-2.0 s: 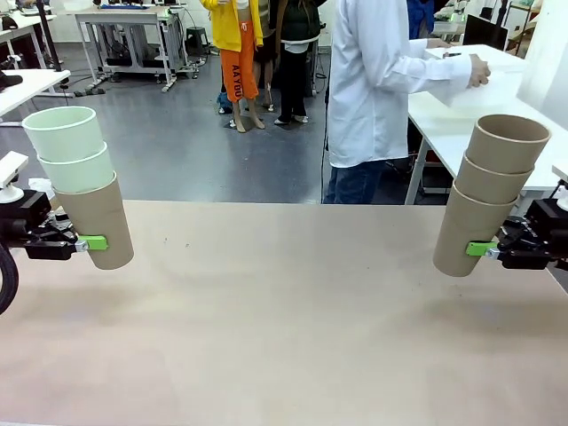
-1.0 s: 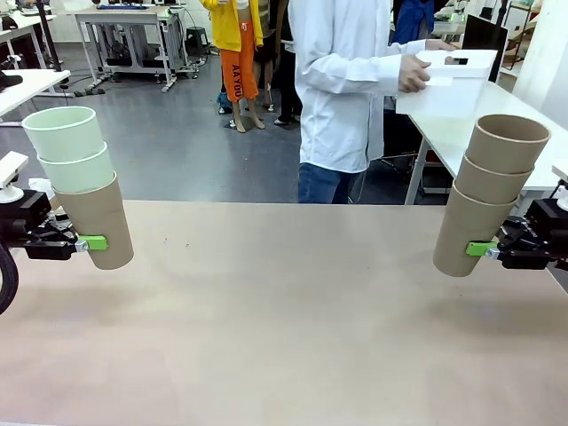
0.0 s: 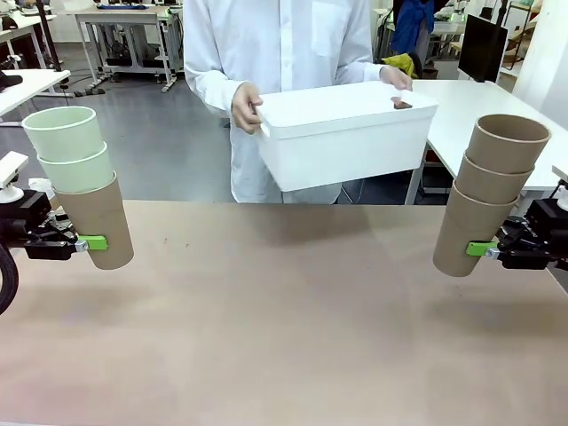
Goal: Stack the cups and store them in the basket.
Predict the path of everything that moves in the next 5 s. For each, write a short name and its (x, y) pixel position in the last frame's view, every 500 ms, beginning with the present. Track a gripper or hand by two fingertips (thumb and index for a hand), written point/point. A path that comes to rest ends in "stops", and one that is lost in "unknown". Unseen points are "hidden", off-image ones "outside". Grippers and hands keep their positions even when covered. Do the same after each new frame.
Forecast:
white plastic basket: (344, 133) (323, 174) (302, 214) (281, 255) (283, 255) (285, 255) (288, 255) (287, 257) (290, 259) stops
stack of brown cups: (489, 191) (489, 191) (489, 191) (489, 191) (489, 191) (489, 191) (489, 191) (489, 191) (495, 153) (417, 149) (344, 180)
hand on the left: (260, 103)/(260, 122) (233, 136)/(230, 155) (206, 170)/(199, 188) (179, 203)/(169, 221) (183, 199)/(172, 216) (186, 194)/(175, 211) (190, 190)/(177, 206) (197, 177)/(188, 193) (203, 178)/(193, 194) stops
hand on the right: (400, 88)/(411, 90) (397, 129)/(408, 133) (394, 170)/(404, 177) (391, 210)/(401, 221) (393, 216)/(402, 225) (394, 221)/(404, 230) (396, 226)/(405, 234) (394, 243)/(401, 248) (398, 249)/(406, 253) stops
robot's right gripper: (451, 221)/(468, 247) (451, 221)/(468, 247) (451, 221)/(468, 247) (451, 221)/(468, 247) (451, 221)/(468, 247) (451, 221)/(468, 247) (451, 221)/(468, 247) (451, 221)/(468, 247) (461, 190)/(479, 214) (416, 176)/(425, 200) (356, 206)/(353, 233)

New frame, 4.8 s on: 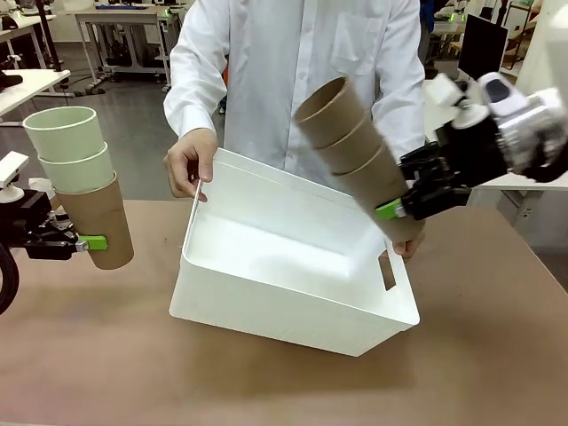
white plastic basket: (291, 260) (291, 260) (291, 261) (288, 261) (284, 259) (283, 256) (284, 254) (292, 247) (301, 241) stops
stack of brown cups: (358, 156) (323, 216) (302, 248) (283, 263) (275, 268) (291, 289) (296, 295) (309, 286) (319, 274) (316, 272) (315, 270)
hand on the left: (206, 180)/(196, 195) (207, 179)/(198, 194) (208, 181)/(199, 195) (205, 182)/(196, 195) (200, 183)/(191, 196) (198, 187)/(189, 199) (197, 188)/(188, 200) (194, 190)/(185, 203) (195, 193)/(186, 204) (193, 193)/(183, 203) (189, 197)/(180, 207)
hand on the right: (399, 250)/(407, 254) (399, 251)/(407, 257) (398, 253)/(406, 259) (395, 255)/(403, 260) (393, 254)/(401, 260) (394, 253)/(403, 257) (394, 251)/(403, 255) (404, 228)/(414, 234) (411, 207)/(422, 215) (406, 205)/(417, 211) (406, 195)/(416, 204)
robot's right gripper: (372, 191)/(372, 217) (348, 232)/(344, 262) (338, 266)/(333, 298) (308, 270)/(301, 300) (303, 271)/(297, 303) (307, 259)/(302, 293) (343, 227)/(342, 257) (456, 152)/(477, 175) (530, 147)/(555, 169) (529, 156)/(553, 180) (530, 155)/(555, 179)

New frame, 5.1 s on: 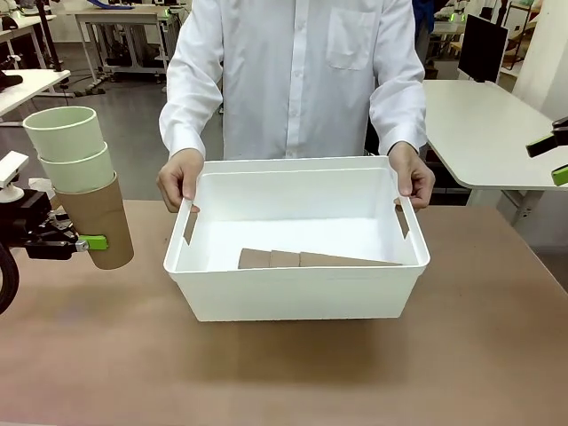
white plastic basket: (298, 239) (304, 242) (294, 245) (288, 246) (287, 246) (284, 246) (282, 247) (283, 248) (285, 247) (287, 245) (290, 242)
stack of brown cups: (315, 270) (313, 276) (271, 285) (264, 286) (262, 285) (260, 285) (259, 286) (260, 287) (261, 286) (264, 284) (267, 279)
stack of green and brown cups: (83, 185) (83, 185) (84, 185) (76, 131) (142, 111) (219, 140) (261, 167) (285, 184) (297, 203) (300, 215) (303, 224)
hand on the left: (188, 198)/(179, 208) (193, 222)/(186, 230) (186, 225)/(179, 234) (178, 223)/(175, 234) (176, 221)/(173, 234) (174, 220)/(171, 233) (173, 222)/(170, 235) (174, 223)/(171, 235) (176, 223)/(171, 234) (179, 221)/(174, 234) (182, 217)/(177, 229)
hand on the right: (406, 193)/(415, 202) (400, 177)/(409, 184) (390, 178)/(400, 185) (386, 177)/(396, 185) (386, 177)/(396, 185) (384, 179)/(394, 187) (381, 181)/(391, 189) (382, 182)/(392, 190) (384, 180)/(395, 188) stops
robot's left gripper: (108, 242)/(124, 217) (108, 242)/(124, 217) (108, 242)/(124, 217) (89, 200)/(106, 176) (128, 180)/(139, 153) (196, 200)/(200, 174) (238, 211)/(239, 186) (256, 223)/(256, 199) (266, 240)/(267, 215) (271, 248)/(269, 223) (274, 257)/(272, 231)

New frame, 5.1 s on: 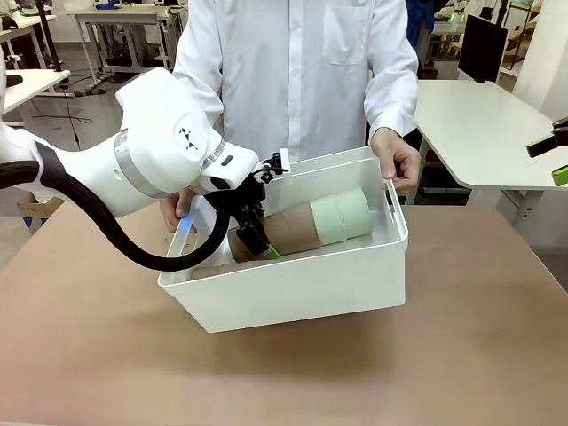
white plastic basket: (291, 241) (296, 243) (295, 242) (297, 235) (300, 223) (302, 221) (301, 201) (298, 171) (316, 149) (347, 133) (407, 98)
stack of brown cups: (267, 278) (273, 280) (271, 278) (271, 267) (269, 249) (272, 246) (274, 223) (276, 189) (298, 166) (332, 153) hidden
stack of green and brown cups: (304, 225) (284, 239) (281, 243) (280, 236) (277, 224) (279, 221) (279, 202) (280, 172) (299, 148) (329, 127) (390, 93)
hand on the left: (182, 216)/(177, 228) (189, 219)/(184, 231) (187, 215)/(182, 226) (188, 197)/(182, 209) (189, 168)/(182, 180) (192, 166)/(186, 179) (196, 149)/(190, 163) (205, 127)/(200, 141) (237, 114)/(234, 129) (283, 109)/(283, 123) (375, 85)/(375, 97)
hand on the right: (388, 177)/(398, 185) (391, 181)/(400, 188) (391, 178)/(401, 186) (399, 179)/(408, 187) (409, 179)/(418, 188) (411, 176)/(420, 185) (404, 155)/(414, 165) (383, 129)/(392, 138) (378, 107)/(386, 112) (388, 87)/(394, 86) (416, 54)/(424, 54)
robot's left gripper: (275, 258)/(272, 231) (278, 248)/(274, 220) (252, 219)/(252, 194) (149, 145)/(161, 125) (47, 112)/(71, 93) (42, 113)/(66, 94) stops

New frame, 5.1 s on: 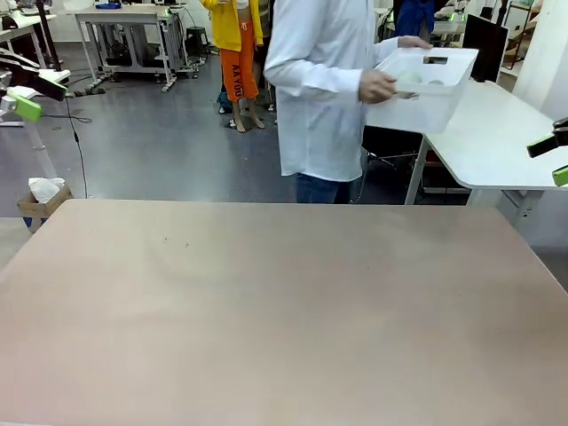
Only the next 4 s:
white plastic basket: (421, 90) (440, 72) (456, 76) (477, 96) (487, 108) stops
hand on the left: (396, 79)/(395, 91) (435, 62)/(434, 73) (462, 64)/(462, 74) (490, 89)/(491, 99) (465, 121)/(465, 131) (404, 150)/(401, 159) (365, 168)/(360, 178) (360, 168)/(355, 180) (357, 169)/(352, 181)
hand on the right: (422, 47)/(431, 47) (422, 36)/(430, 35) (426, 42)/(434, 42) (449, 63)/(455, 63) outside outside outside outside outside

